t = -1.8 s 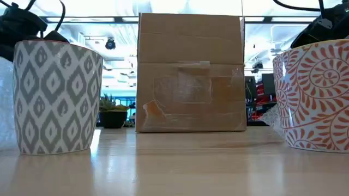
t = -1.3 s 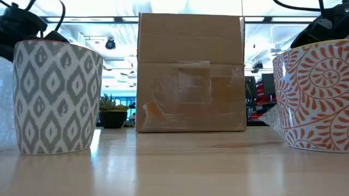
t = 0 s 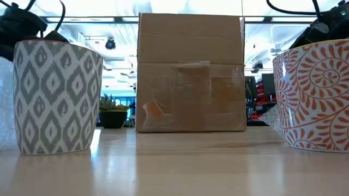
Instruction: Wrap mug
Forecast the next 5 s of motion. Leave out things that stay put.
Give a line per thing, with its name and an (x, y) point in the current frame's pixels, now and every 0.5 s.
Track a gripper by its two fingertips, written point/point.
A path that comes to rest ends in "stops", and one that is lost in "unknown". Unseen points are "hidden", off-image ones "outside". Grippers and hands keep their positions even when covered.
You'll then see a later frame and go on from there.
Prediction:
bubble wrap sheet: (311, 113) (311, 113) (311, 113) (311, 113) (311, 113) (311, 113) (311, 113) (309, 111) (304, 105) stops
left gripper: (76, 73)/(55, 79) (76, 73)/(55, 79) (76, 73)/(55, 79) (76, 73)/(55, 79) (76, 73)/(55, 79) (76, 73)/(55, 79) (76, 73)/(55, 79) (83, 64)/(60, 71) (101, 51)/(75, 61) (116, 49)/(89, 58) (121, 64)/(94, 69)
right gripper: (288, 73)/(308, 77) (279, 61)/(300, 66) outside outside outside (307, 37)/(311, 34) (308, 93)/(330, 95) (297, 88)/(316, 91) (273, 60)/(303, 67) (280, 38)/(282, 33) (301, 57)/(287, 53)

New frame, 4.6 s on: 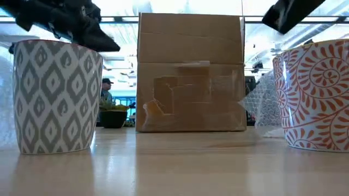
red floral mug: (321, 96) (321, 96) (311, 52) (296, 27) (285, 99) (285, 106) stops
bubble wrap sheet: (302, 103) (302, 103) (302, 103) (302, 103) (302, 103) (302, 103) (302, 103) (302, 103) (297, 106) (306, 104) (305, 97)
left gripper: (119, 49)/(92, 58) (121, 68)/(95, 72) (121, 66)/(95, 72) (122, 66)/(95, 71) (123, 64)/(97, 70) (123, 64)/(97, 70) (123, 64)/(97, 70) (124, 63)/(97, 69) (128, 53)/(101, 63) (129, 54)/(103, 65) (138, 49)/(109, 62)
right gripper: (282, 34)/(278, 26) (305, 63)/(289, 60) (297, 23)/(286, 22) (294, 1)/(288, 0) (282, 87)/(280, 84) (281, 96)/(278, 91) (288, 64)/(284, 59) (319, 62)/(297, 43) (326, 103)/(311, 97) (262, 63)/(257, 59) (255, 48)/(253, 44)

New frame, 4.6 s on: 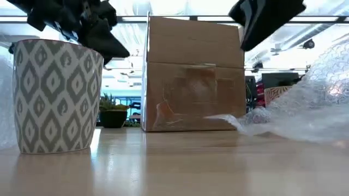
bubble wrap sheet: (309, 103) (304, 95) (300, 87) (296, 79) (282, 73) (274, 74) (269, 74) (265, 70) (262, 69) (260, 71) (242, 73)
left gripper: (129, 55)/(103, 65) (140, 47)/(111, 61) (151, 40)/(119, 57) (162, 32)/(127, 53) (221, 23)/(173, 50) (234, 13)/(210, 38) (233, 7)/(227, 25) (225, 5)/(220, 14) (220, 4)/(216, 6) (219, 3)/(215, 5) outside
right gripper: (245, 51)/(242, 46) (258, 48)/(256, 43) (270, 45)/(270, 39) (283, 42)/(285, 36) (259, 19)/(262, 15) (260, 11)/(259, 7) (264, 8)/(261, 4) outside outside outside outside

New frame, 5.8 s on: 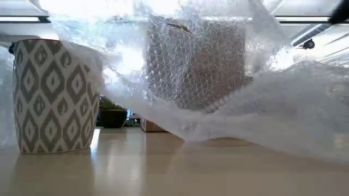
bubble wrap sheet: (214, 76) (221, 71) (229, 76) (230, 79) (221, 88) (222, 83) (226, 82) (231, 86) (235, 92) (232, 88) (229, 84)
left gripper: outside outside (162, 41)/(153, 40) (149, 22)/(135, 26) (198, 33)/(191, 51) (200, 19)/(194, 28) (190, 15)/(187, 17) (184, 23)/(185, 23) (179, 36)/(183, 33) (183, 47)/(187, 44) outside
right gripper: (330, 22)/(334, 16) (324, 68)/(346, 82) outside outside outside outside outside outside outside outside (345, 15)/(334, 4)

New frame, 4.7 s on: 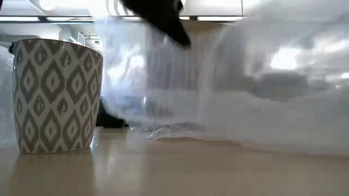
grey diamond-patterned mug: (57, 96) (57, 96) (57, 96) (57, 96) (57, 96) (57, 96) (57, 96) (131, 23) (63, 7) (195, 64) (113, 100)
bubble wrap sheet: (230, 83) (229, 84) (222, 93) (216, 96) (218, 106) (219, 110) (219, 111) (243, 112) (240, 117) (240, 120) (236, 122)
left gripper: (187, 46)/(190, 43) outside (159, 27)/(150, 27) (145, 46)/(139, 44) (136, 28)/(136, 14) (96, 39)/(102, 25) (35, 69)/(46, 64) outside outside (202, 56)/(195, 52) (118, 94)/(121, 87)
right gripper: outside (345, 15)/(334, 4) (336, 144)/(309, 76) outside outside outside outside outside outside outside outside

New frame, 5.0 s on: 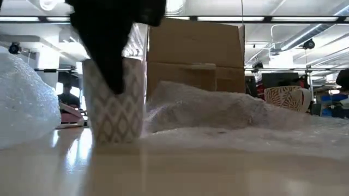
grey diamond-patterned mug: (113, 100) (156, 44) (158, 88) (104, 95) (137, 89) (194, 82) (237, 83) (255, 93) (255, 95) stops
bubble wrap sheet: (236, 122) (229, 123) (224, 129) (193, 138) (185, 138) (185, 137) (184, 136) (185, 136) (187, 137) (190, 137) (204, 132)
left gripper: (118, 94)/(121, 87) (164, 29)/(160, 26) (164, 83)/(161, 78) (112, 91)/(112, 84) (145, 81)/(142, 75) (201, 71)/(194, 67) (242, 64)/(230, 62) (247, 63)/(230, 64) (209, 81)/(184, 74) (170, 98)/(138, 83) (160, 103)/(123, 88)

